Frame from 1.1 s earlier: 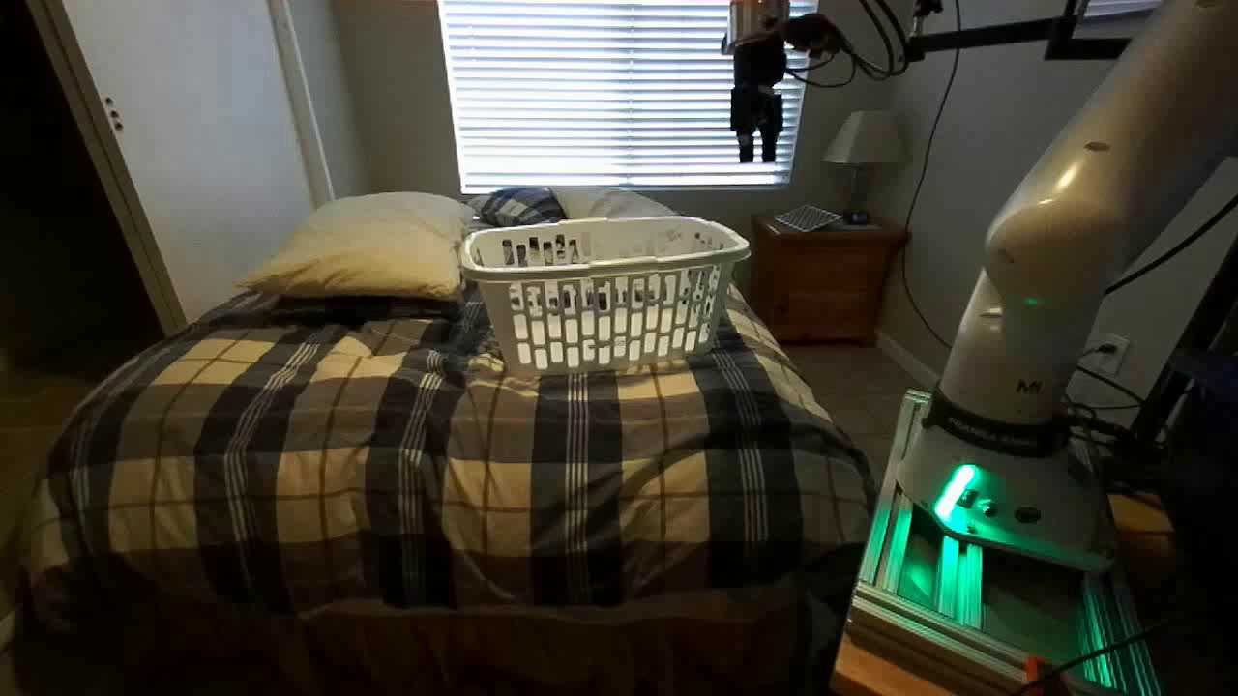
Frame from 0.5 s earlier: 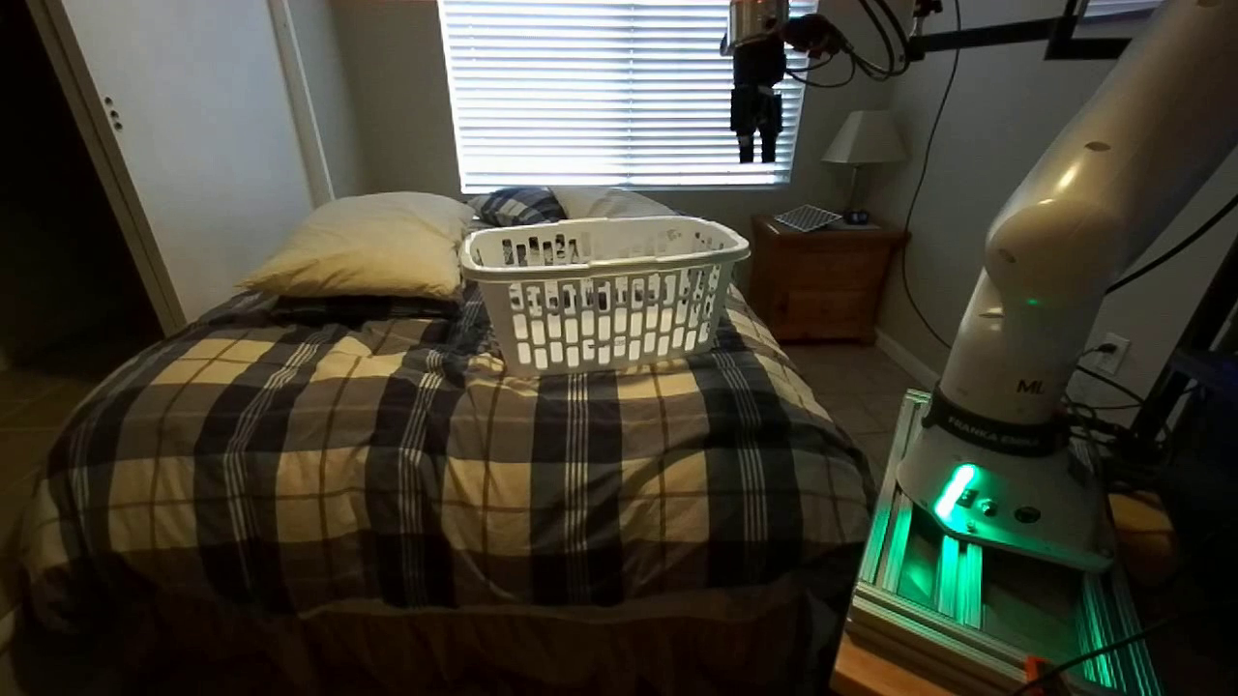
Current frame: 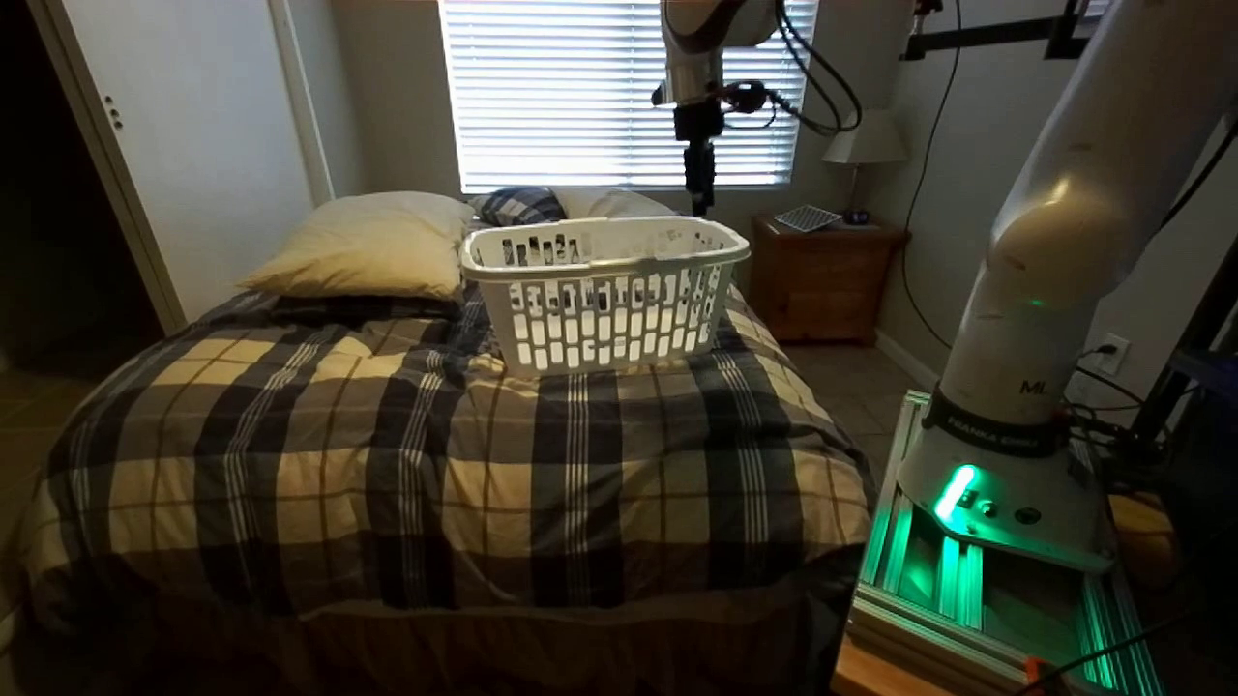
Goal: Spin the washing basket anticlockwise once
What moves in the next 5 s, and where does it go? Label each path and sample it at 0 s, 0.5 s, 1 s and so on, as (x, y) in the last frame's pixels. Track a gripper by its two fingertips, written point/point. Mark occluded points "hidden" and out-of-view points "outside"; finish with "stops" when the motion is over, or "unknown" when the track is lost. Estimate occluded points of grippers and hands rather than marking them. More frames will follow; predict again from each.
gripper: (711, 204)/(703, 214) (640, 225)/(643, 242) (630, 239)/(637, 256) (629, 238)/(636, 254) (622, 236)/(630, 256) (610, 248)/(618, 271) (610, 269)/(616, 284) (621, 278)/(630, 285) (648, 275)/(660, 281) (650, 272)/(662, 277) (665, 270)/(679, 273)

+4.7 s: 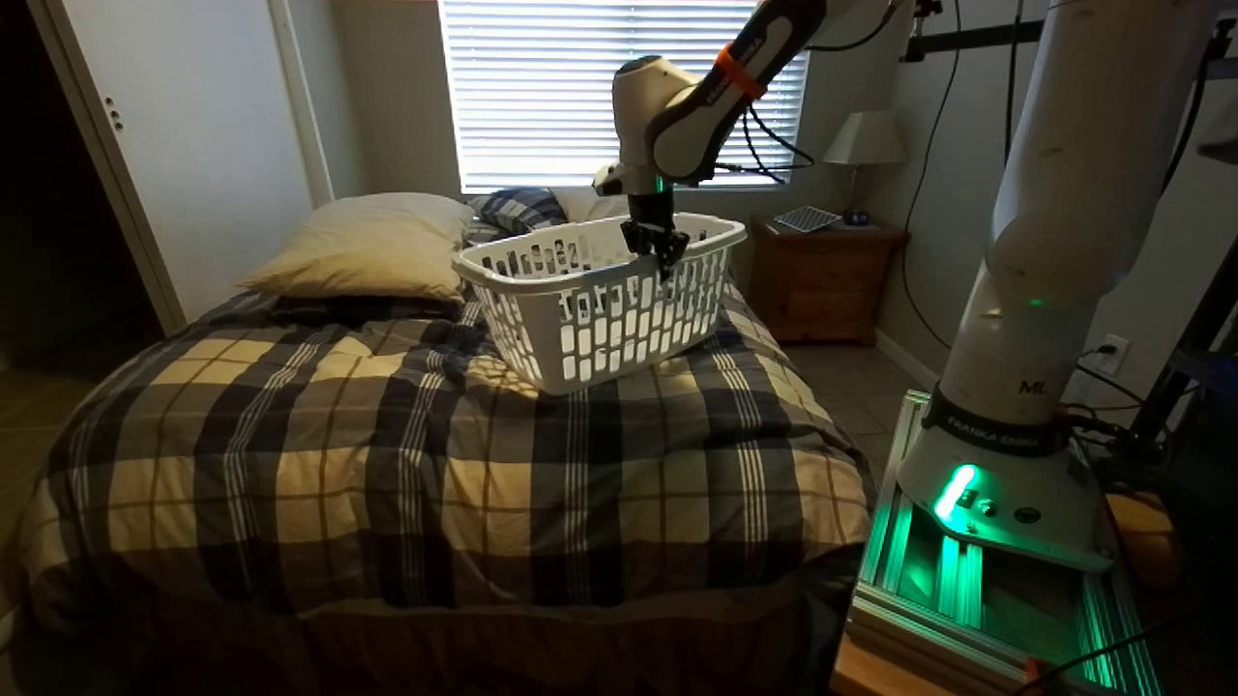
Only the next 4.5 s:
gripper: (652, 272)/(665, 277) (673, 268)/(688, 271) (695, 259)/(711, 258) (695, 248)/(711, 245) (688, 234)/(709, 226) (675, 213)/(719, 201) (663, 172)/(712, 175) (642, 117)/(687, 135) (636, 78)/(666, 109) (635, 71)/(662, 105)

